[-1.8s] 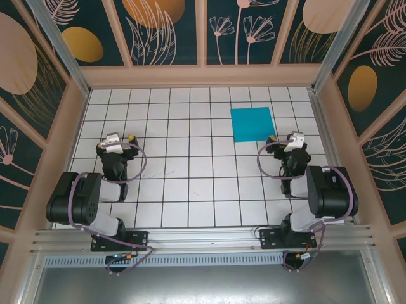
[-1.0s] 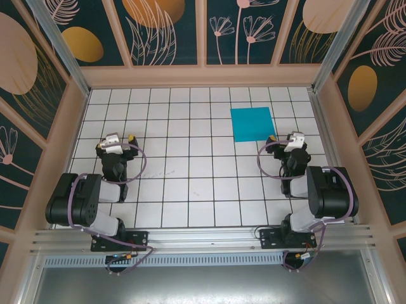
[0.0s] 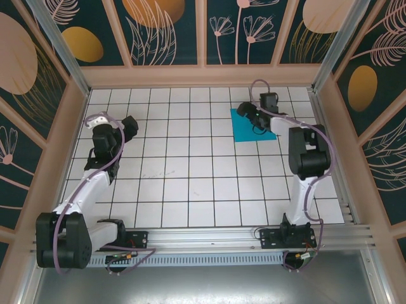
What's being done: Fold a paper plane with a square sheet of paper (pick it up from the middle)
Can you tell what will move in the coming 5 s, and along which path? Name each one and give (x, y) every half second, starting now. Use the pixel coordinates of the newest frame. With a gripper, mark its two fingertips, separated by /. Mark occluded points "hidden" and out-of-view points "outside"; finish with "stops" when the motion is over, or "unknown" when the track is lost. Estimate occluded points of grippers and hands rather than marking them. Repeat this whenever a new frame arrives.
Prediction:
blue square paper sheet: (253, 124) (237, 139) (221, 155) (216, 162) (218, 168) (226, 173) (229, 174) (230, 175) (220, 169) (200, 153) (203, 159)
robot's left gripper: (110, 130)/(129, 119) (122, 131)/(139, 121) (130, 137)/(145, 126) (144, 144)/(158, 134) (147, 147)/(160, 136) (151, 151)/(164, 139) (153, 155)/(166, 143) (153, 156)/(166, 144) (154, 156)/(166, 144) (163, 153)/(172, 141) (179, 156)/(184, 148)
robot's right gripper: (240, 111)/(254, 120) (233, 114)/(247, 123) (206, 142)/(222, 149) (200, 150)/(216, 156) (208, 140)/(223, 147) (226, 154)/(244, 160) (217, 168)/(239, 167) (221, 175)/(240, 173) (224, 172)/(234, 172) (201, 151)/(205, 153) (204, 156)/(208, 158)

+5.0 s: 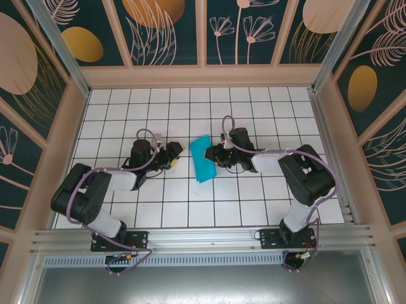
blue square paper sheet: (203, 159) (203, 156) (205, 160) (206, 164) (207, 167) (208, 169) stops
robot's left gripper: (179, 156)/(184, 148) (190, 158)/(193, 152) (193, 152)/(194, 151) (196, 152)/(197, 152) (201, 158)/(201, 157) (209, 155)/(209, 155) (200, 162)/(200, 162) (197, 166)/(199, 165) (187, 158)/(195, 152) (181, 161)/(192, 152) (182, 160)/(193, 152)
robot's right gripper: (204, 156)/(208, 159) (205, 152)/(208, 156) (205, 154)/(208, 158) (207, 158)/(215, 166) (211, 158)/(223, 165) (221, 156)/(231, 165) (213, 163)/(223, 167) (212, 166)/(220, 169) stops

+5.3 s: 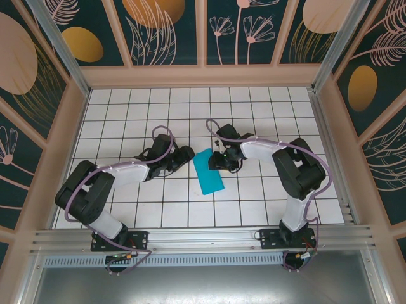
robot's left gripper: (184, 161)/(193, 154) (188, 162)/(194, 157) (189, 160)/(194, 156) (194, 161)/(198, 159) (198, 164)/(200, 163) (199, 165)/(201, 163) stops
robot's right gripper: (212, 170)/(221, 170) (212, 170)/(221, 170) (212, 170)/(222, 170) (213, 170)/(222, 170) (213, 170)/(222, 170) (213, 170)/(222, 170) (212, 170)/(222, 171) (212, 170)/(222, 171) (214, 161)/(223, 162) (209, 159)/(210, 159) (206, 165)/(206, 165)

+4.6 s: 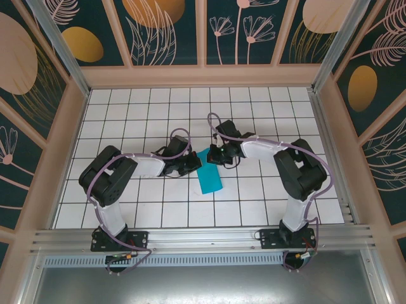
robot's right gripper: (209, 161)/(209, 161) (205, 165)/(206, 165) (221, 166)/(221, 166) (210, 158)/(210, 158) (212, 162)/(212, 162) (214, 155)/(214, 155) (211, 157)/(212, 157) (213, 148)/(214, 148) (212, 153)/(212, 153) (222, 140)/(222, 140) (213, 164)/(214, 164)

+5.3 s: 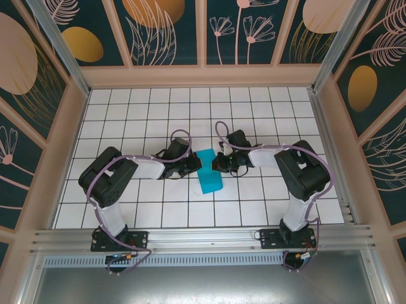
blue square paper sheet: (208, 171) (208, 170) (209, 170) (209, 170) (209, 170) (210, 168) (209, 167) (205, 164) (201, 166) stops
robot's left gripper: (199, 167)/(199, 167) (199, 167)/(199, 167) (199, 165)/(200, 165) (199, 165)/(200, 165) (200, 164)/(200, 164) (200, 162)/(200, 162) (200, 162)/(200, 162) (195, 157)/(196, 157) (175, 146)/(186, 142) (172, 157)/(180, 152) (190, 160)/(192, 159)
robot's right gripper: (212, 169)/(212, 169) (222, 178)/(222, 178) (213, 165)/(214, 165) (216, 177)/(217, 177) (225, 182)/(226, 182) (215, 170)/(215, 170) (221, 187)/(222, 187) (216, 165)/(216, 165) (215, 172)/(215, 172) (201, 177)/(201, 177) (210, 163)/(210, 163)

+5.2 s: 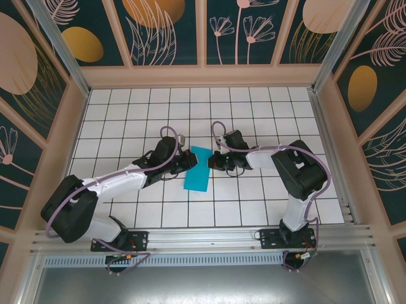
robot's left gripper: (196, 160)/(197, 160) (206, 170)/(206, 170) (204, 174)/(205, 174) (203, 174)/(204, 174) (203, 173)/(203, 173) (203, 173)/(203, 172) (203, 173)/(203, 172) (203, 172)/(203, 172) (203, 172)/(203, 172) (207, 166)/(208, 165) (211, 166)/(211, 166)
robot's right gripper: (208, 165)/(208, 165) (208, 165)/(208, 165) (207, 166)/(208, 166) (208, 166)/(208, 166) (210, 154)/(211, 154) (216, 145)/(216, 145) (207, 154)/(207, 154) (211, 142)/(211, 142) (207, 153)/(207, 153) stops

